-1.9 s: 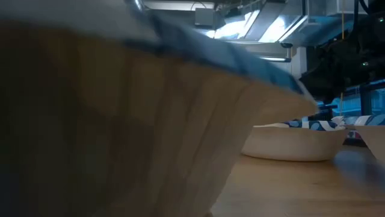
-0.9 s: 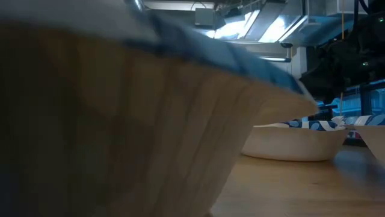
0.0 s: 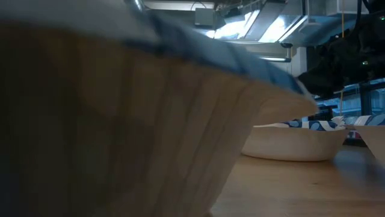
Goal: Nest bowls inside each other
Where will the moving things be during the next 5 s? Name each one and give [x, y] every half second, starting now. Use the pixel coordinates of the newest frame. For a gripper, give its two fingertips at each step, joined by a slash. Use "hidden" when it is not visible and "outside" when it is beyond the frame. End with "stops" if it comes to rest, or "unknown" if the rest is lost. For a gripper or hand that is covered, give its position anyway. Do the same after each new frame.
right gripper: [294, 82]/[297, 77] [288, 74]/[286, 66] [289, 75]/[285, 67] [293, 73]/[290, 62] [297, 70]/[295, 56] [303, 85]/[307, 79] [301, 99]/[310, 99] [298, 113]/[312, 114] [291, 126]/[307, 128] [277, 115]/[292, 117] [262, 98]/[274, 101]

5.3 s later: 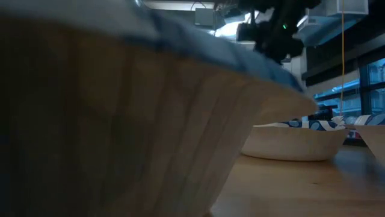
right gripper: [253, 89]/[263, 92] [239, 98]/[252, 100] [225, 107]/[240, 109] [222, 105]/[240, 107] [235, 99]/[256, 102] [262, 103]/[286, 105] [275, 111]/[299, 114] [274, 113]/[298, 116] [274, 112]/[298, 114] [272, 112]/[295, 114] [271, 122]/[289, 125]

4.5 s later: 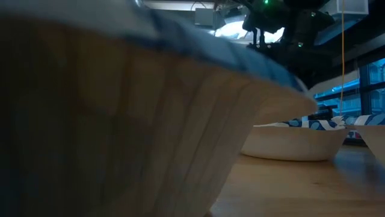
right gripper: [272, 112]/[295, 114] [271, 122]/[289, 125] [272, 128]/[281, 129] [272, 127]/[277, 129] [261, 123]/[265, 124] [236, 113]/[240, 114] [211, 103]/[215, 105] [202, 104]/[206, 105] [197, 102]/[212, 105] [211, 81]/[226, 84] [275, 86]/[292, 90]

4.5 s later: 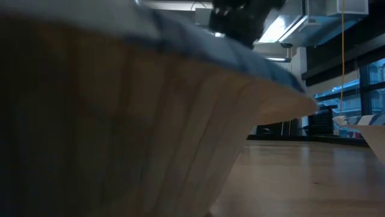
paper bowl with blue patterned rim: [378, 139] [378, 139] [378, 139] [378, 139] [376, 138] [368, 136] [360, 134] [316, 92] hidden hidden hidden
right gripper: [211, 81]/[226, 84] [275, 86]/[292, 90] [340, 90]/[358, 95] [355, 110]/[370, 113] [364, 124]/[376, 126] [351, 118]/[359, 119] [338, 112]/[342, 112] [254, 74]/[257, 75] [220, 80]/[223, 81] [218, 87]/[223, 88] [214, 85]/[223, 87]

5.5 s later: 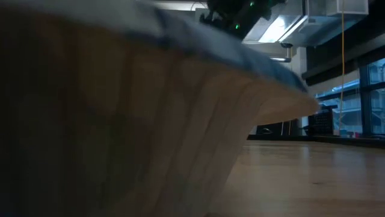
right gripper: [196, 81]/[208, 84] [220, 66]/[229, 69] [248, 66]/[256, 69] [246, 59]/[252, 62] [257, 55]/[262, 57] [265, 54]/[269, 57] stops

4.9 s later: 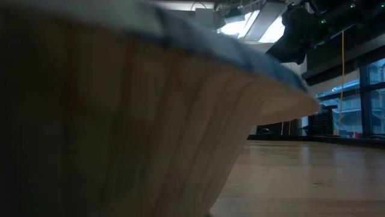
right gripper: [263, 54]/[267, 57] [263, 54]/[267, 57] [263, 54]/[267, 57] [263, 54]/[267, 57] [263, 54]/[267, 57] [263, 54]/[267, 57] [264, 54]/[267, 57] [265, 55]/[269, 57] [267, 56]/[270, 58] [268, 56]/[271, 59] [271, 59]/[275, 61]

